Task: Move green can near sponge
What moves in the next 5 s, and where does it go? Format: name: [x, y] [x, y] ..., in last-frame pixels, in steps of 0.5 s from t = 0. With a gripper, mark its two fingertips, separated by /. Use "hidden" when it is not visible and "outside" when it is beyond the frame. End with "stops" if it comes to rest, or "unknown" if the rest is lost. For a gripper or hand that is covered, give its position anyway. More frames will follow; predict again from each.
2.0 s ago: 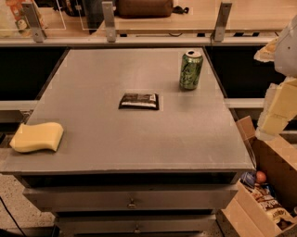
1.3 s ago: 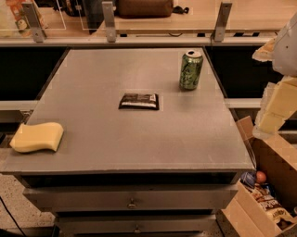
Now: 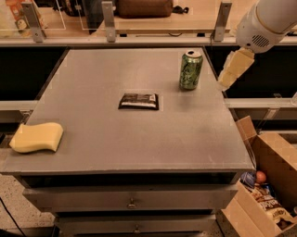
green soda can: [191, 70] [191, 70] [191, 70] [191, 70] [191, 70] [191, 70] [191, 70] [190, 70] [187, 72] [188, 68] [187, 62]
robot gripper: [221, 88]/[231, 32] [219, 87]/[227, 33] [213, 83]/[220, 34] [204, 80]/[213, 35] [192, 81]/[204, 38] [188, 84]/[200, 43] [186, 86]/[197, 47] [183, 81]/[191, 54] [182, 75]/[186, 62] [183, 71]/[187, 58] [182, 68]/[186, 52]

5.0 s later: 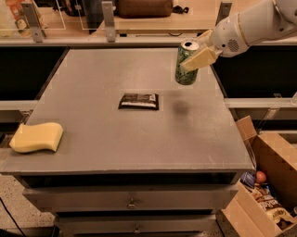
green soda can: [187, 62] [183, 63] [179, 65] [150, 74] [122, 84] [96, 96] [77, 114] [68, 125] [63, 129] stops
robot gripper: [182, 68]/[186, 52] [178, 70]/[181, 53] [174, 72]/[176, 53] [147, 82]/[146, 61] [120, 92]/[115, 69] [95, 105]/[88, 79] [76, 123]/[68, 93] [66, 134]/[57, 104] [61, 137]/[51, 109] [62, 137]/[53, 109] [63, 137]/[54, 110]

